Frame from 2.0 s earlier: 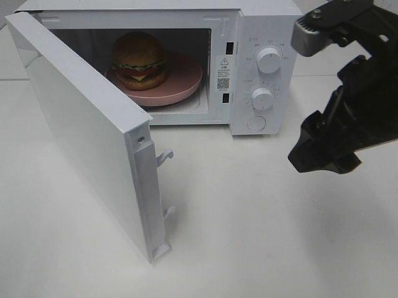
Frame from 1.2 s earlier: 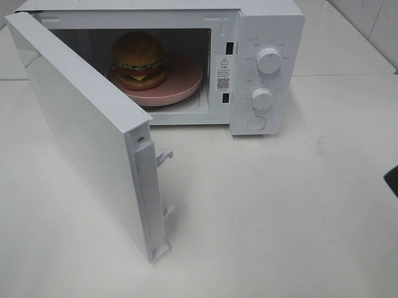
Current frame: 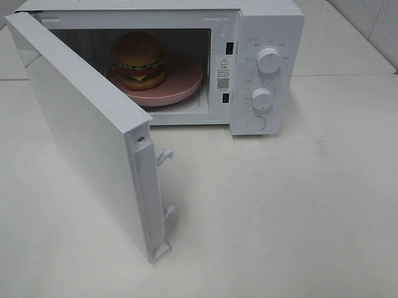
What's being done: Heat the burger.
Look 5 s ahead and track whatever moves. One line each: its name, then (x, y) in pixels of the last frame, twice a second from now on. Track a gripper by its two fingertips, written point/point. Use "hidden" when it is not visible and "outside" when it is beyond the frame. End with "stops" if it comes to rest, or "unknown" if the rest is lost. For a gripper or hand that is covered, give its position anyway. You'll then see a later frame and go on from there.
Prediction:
white microwave door: (89, 129) (89, 129) (89, 129) (89, 129) (89, 129) (89, 129) (89, 129) (89, 129) (89, 129) (89, 129) (103, 122)
left gripper: outside outside outside outside outside outside outside outside outside (35, 109)/(40, 114) (68, 105)/(73, 109)

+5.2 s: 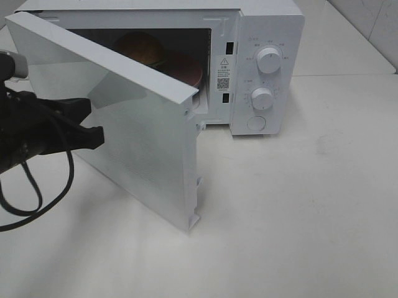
white microwave door: (109, 118) (130, 98) (134, 86) (134, 82) (134, 77) stops
left gripper: (85, 103)/(89, 107) (139, 77)/(145, 79) (174, 63)/(180, 64) (187, 62)/(193, 63) (200, 60)/(206, 62) (211, 82)/(218, 84) (221, 108)/(230, 112) (167, 126)/(176, 131) (126, 136)/(134, 142) outside outside

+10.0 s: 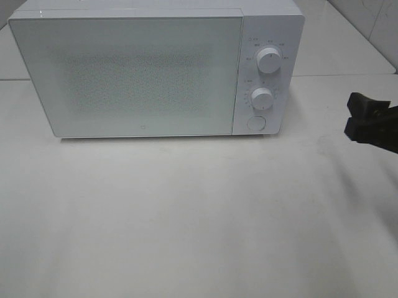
right gripper: (353, 98)/(387, 106) (311, 107)/(360, 106) (272, 109)/(317, 107) (251, 103)/(293, 102) (246, 90)/(287, 90) (242, 89)/(283, 89) (240, 97)/(280, 96) (251, 97)/(273, 97) (251, 97)/(273, 98) (252, 93)/(271, 103) (259, 89)/(266, 108)

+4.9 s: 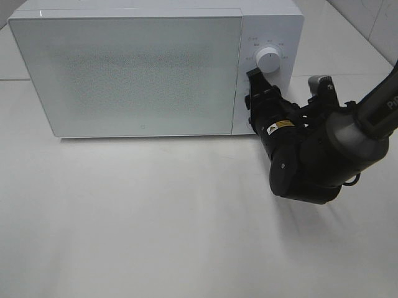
right gripper: (257, 89)/(267, 108) (263, 88)/(261, 109) (264, 88)/(259, 109) (264, 88)/(259, 109) (264, 86)/(260, 112) (262, 83)/(264, 122) (252, 109)/(278, 131) (271, 124)/(305, 120) (319, 106)/(363, 84) (351, 94)/(396, 70) outside

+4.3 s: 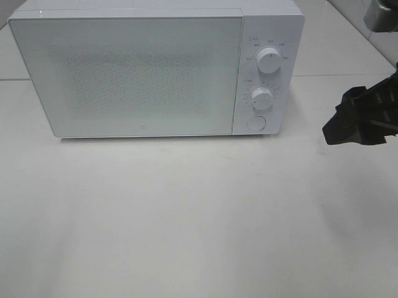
right gripper: (351, 94)/(396, 70) outside outside outside outside outside outside outside outside outside (383, 55)/(397, 61)

